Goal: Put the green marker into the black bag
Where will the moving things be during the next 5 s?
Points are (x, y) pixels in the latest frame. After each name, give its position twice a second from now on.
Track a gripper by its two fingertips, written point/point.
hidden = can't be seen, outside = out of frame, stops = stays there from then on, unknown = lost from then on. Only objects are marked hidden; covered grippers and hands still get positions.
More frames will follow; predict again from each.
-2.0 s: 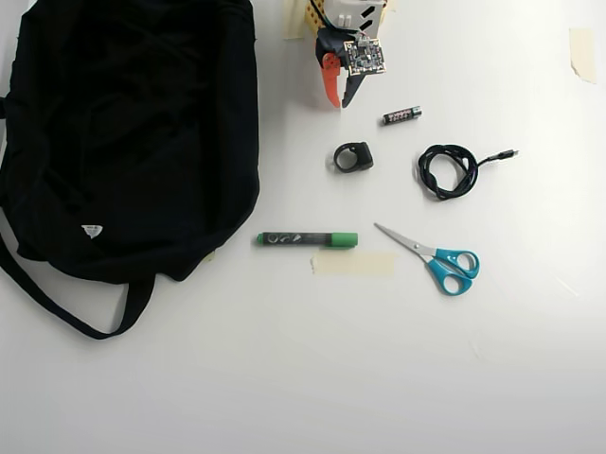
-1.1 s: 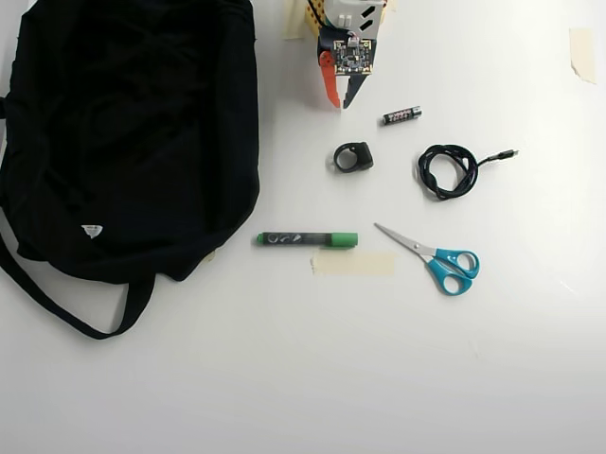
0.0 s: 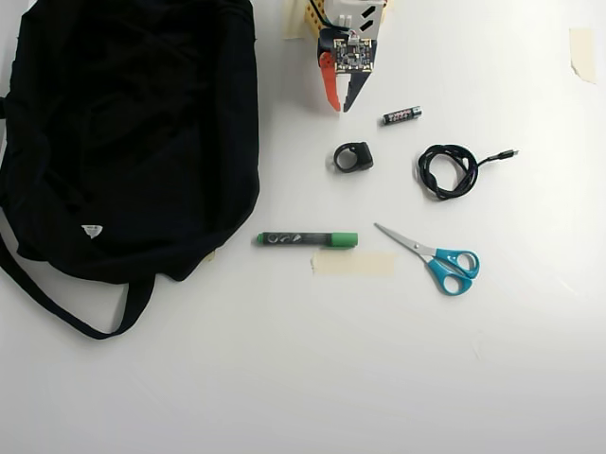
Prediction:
gripper: (343, 115)/(343, 115) (345, 123)/(344, 123) (347, 159)/(347, 159) (347, 230)/(347, 230) (347, 252)/(346, 252) (346, 253)/(346, 253) (344, 254)/(344, 254) (342, 225)/(342, 225) (342, 205)/(342, 205) stops

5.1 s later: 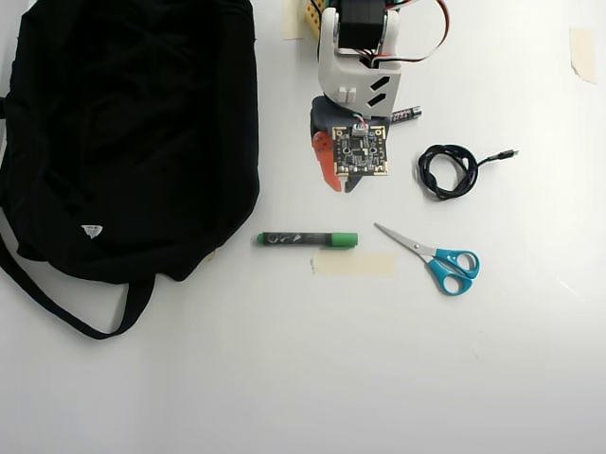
gripper: (344, 205)/(343, 205) (356, 205)/(356, 205) (347, 206)/(347, 206) (330, 234)/(330, 234) (328, 233)/(328, 233) (332, 233)/(332, 233) (334, 233)/(334, 233) (329, 229)/(329, 229) (320, 221)/(320, 221) (309, 217)/(309, 217) (319, 233)/(319, 233)

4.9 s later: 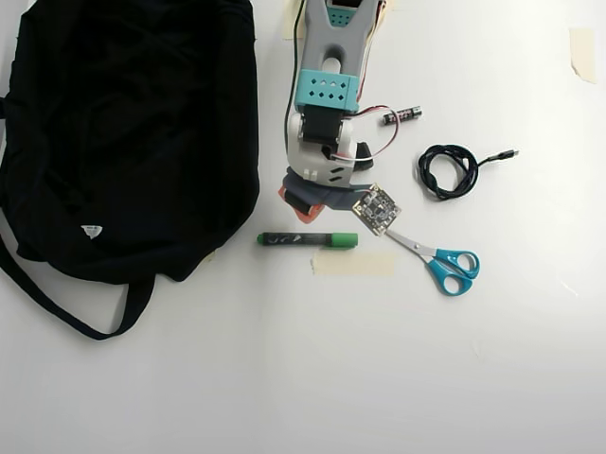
green marker: (308, 239) (308, 239) (308, 239) (308, 239) (308, 239) (308, 239) (308, 239) (308, 239) (308, 237) (308, 231) (308, 226)
gripper: (313, 233)/(313, 233) (338, 223)/(338, 223) (335, 232)/(335, 233) (332, 250)/(330, 254) (332, 249)/(326, 265) (332, 241)/(327, 258) (328, 243)/(324, 259) (324, 246)/(319, 262) (324, 246)/(320, 261) (325, 245)/(322, 252) (325, 243)/(323, 248)

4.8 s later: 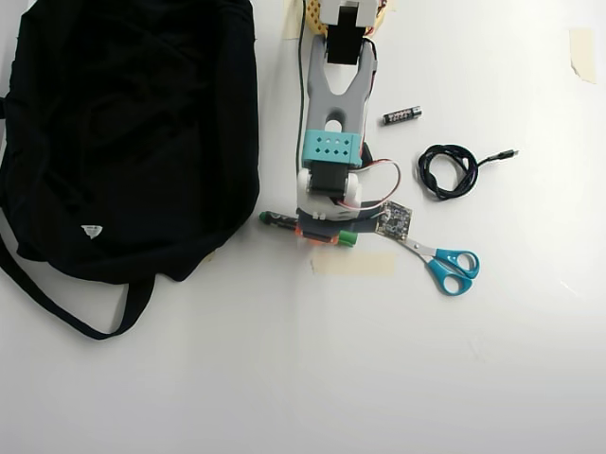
green marker: (308, 228) (309, 223) (311, 219) (315, 218) (320, 218) (335, 216) (367, 205) (398, 196) (394, 209) (363, 218) (256, 201)
gripper: (325, 244)/(323, 249) (325, 242)/(323, 247) (326, 238)/(324, 244) (333, 239)/(332, 244) (337, 238)/(336, 243) (352, 242)/(350, 247) (387, 233)/(384, 238) (414, 222)/(410, 226) (404, 235)/(399, 238) (389, 255)/(383, 258) (261, 241)/(254, 242)

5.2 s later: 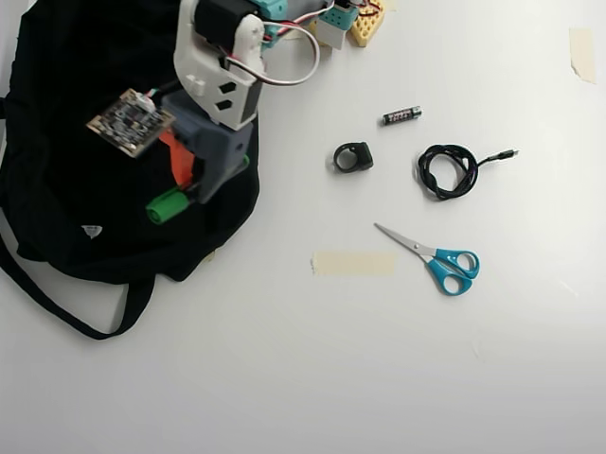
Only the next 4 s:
green marker: (198, 188) (168, 156) (139, 124) (133, 117) stops
gripper: (196, 216)/(188, 216) (73, 76)/(66, 72) (86, 76)/(17, 36) (284, 139)/(283, 139) (331, 218)/(331, 218) (337, 155)/(337, 156) (330, 127)/(330, 127) (326, 110)/(325, 110) (328, 111)/(328, 111)

